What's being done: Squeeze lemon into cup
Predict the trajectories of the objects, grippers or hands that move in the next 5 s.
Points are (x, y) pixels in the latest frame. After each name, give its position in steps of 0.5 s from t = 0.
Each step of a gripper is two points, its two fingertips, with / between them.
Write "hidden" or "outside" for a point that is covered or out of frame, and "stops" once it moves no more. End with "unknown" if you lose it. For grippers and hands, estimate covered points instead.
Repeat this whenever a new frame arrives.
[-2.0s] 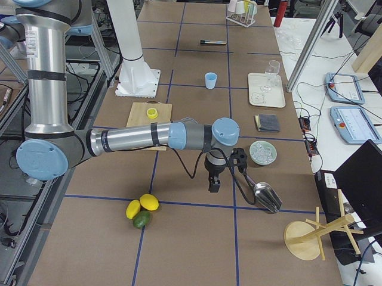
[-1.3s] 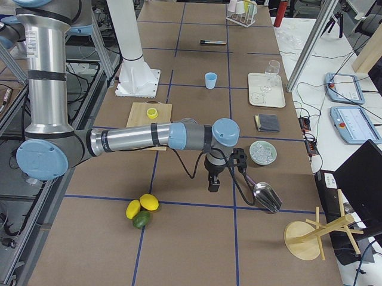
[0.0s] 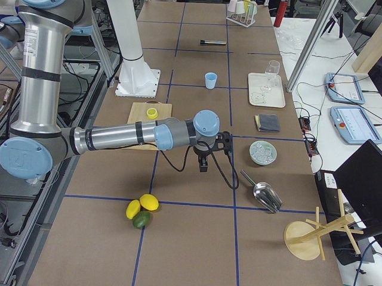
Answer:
robot's right gripper: (200, 148)/(202, 167) (194, 132)/(194, 149) (178, 109)/(176, 123) (161, 101)/(156, 113) (152, 104)/(145, 115) (153, 101)/(145, 111) (154, 106)/(146, 115) (156, 108)/(148, 117) (156, 109)/(149, 117) (155, 109)/(150, 115) (154, 109)/(151, 112)

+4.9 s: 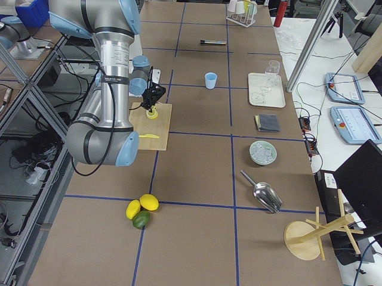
yellow lemon slice: (153, 108) (153, 108) (153, 107) (154, 105) (158, 99) (173, 83) (188, 73) (203, 68) (214, 65) (211, 68) (208, 71)
robot's right gripper: (154, 109)/(151, 112) (154, 109)/(151, 112) (154, 110)/(152, 112) (155, 108)/(153, 110) (156, 102)/(154, 104) (170, 86)/(168, 87) (190, 73)/(188, 75) (208, 68)/(207, 70) (215, 67)/(213, 69) (213, 70)/(210, 73) (210, 72)/(206, 76)

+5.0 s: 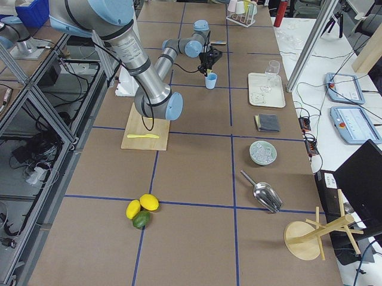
robot's left gripper: outside outside outside outside outside outside outside outside outside (221, 9)/(221, 13) (220, 29)/(220, 34)
robot's right gripper: (210, 73)/(206, 77) (212, 73)/(208, 77) (214, 73)/(209, 78) (215, 71)/(208, 79) (216, 70)/(207, 79) (212, 84)/(205, 95) (210, 105)/(206, 117) (210, 125)/(208, 138) (209, 142)/(209, 158) (205, 148)/(205, 165) (203, 148)/(202, 165)

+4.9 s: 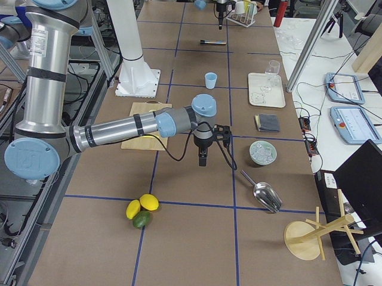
metal muddler with black tip: (213, 42) (213, 42) (213, 42) (213, 42) (213, 42) (213, 42) (213, 42) (213, 42) (214, 39) (217, 35) (219, 31)
robot's left gripper: (221, 24)/(220, 29) (219, 37)/(218, 42) (217, 39)/(217, 45) (217, 40)/(217, 45) (218, 41)/(217, 44) (218, 41)/(218, 44) (218, 41)/(218, 44) (218, 42)/(218, 44) (219, 39)/(219, 41) (222, 28)/(221, 30) (228, 23)/(227, 25)

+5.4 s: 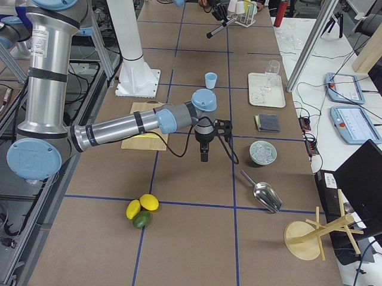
metal muddler with black tip: (221, 27) (218, 37) (215, 46) (215, 51) (215, 55) (215, 59) (215, 62) (215, 65) (215, 65) (215, 52) (217, 41)
robot's left gripper: (228, 25)/(226, 26) (226, 32)/(224, 33) (222, 40)/(220, 41) (218, 45)/(216, 47) (219, 49)/(217, 51) (219, 53)/(218, 55) (220, 57)/(218, 59) (220, 61)/(218, 64) (220, 62)/(218, 64) (218, 51)/(216, 53) (219, 34)/(217, 36)

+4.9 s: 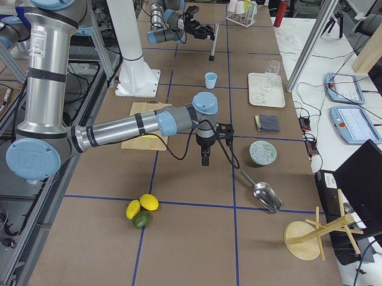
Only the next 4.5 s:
metal muddler with black tip: (214, 42) (225, 35) (236, 28) (236, 25) (229, 26) (219, 29) (210, 32) (208, 34) (207, 37) (207, 38)
robot's left gripper: (218, 36)/(215, 38) (228, 28)/(225, 30) (240, 21)/(238, 24) (247, 19)/(245, 21) (230, 25)/(229, 27) (217, 28)/(216, 30) (214, 32)/(214, 34) (213, 35)/(213, 36) (212, 38)/(211, 40) (211, 38)/(211, 40)

